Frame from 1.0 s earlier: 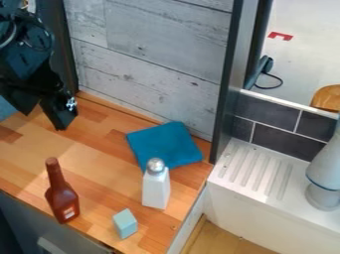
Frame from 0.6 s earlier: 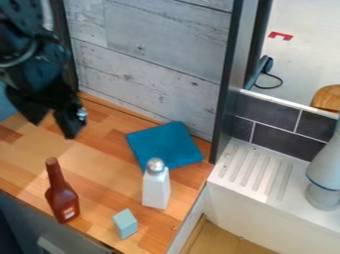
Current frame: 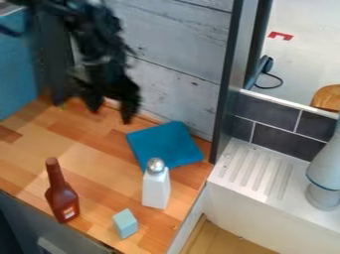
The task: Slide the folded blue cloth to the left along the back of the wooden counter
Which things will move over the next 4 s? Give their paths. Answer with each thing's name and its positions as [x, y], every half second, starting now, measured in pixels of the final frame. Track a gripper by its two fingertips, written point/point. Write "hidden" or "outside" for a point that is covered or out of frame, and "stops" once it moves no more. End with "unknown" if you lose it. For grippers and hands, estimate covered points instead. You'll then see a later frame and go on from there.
folded blue cloth: [164, 147] [164, 147] [164, 147] [164, 147] [160, 147] [144, 143] [119, 135] [110, 132] [101, 130]
black robot gripper: [93, 112]/[126, 124] [137, 119]/[166, 130] [140, 131]/[167, 144] [134, 138]/[160, 151] [121, 139]/[146, 152] [98, 137]/[125, 148] [72, 128]/[101, 136] [62, 118]/[92, 126] [53, 108]/[82, 116]

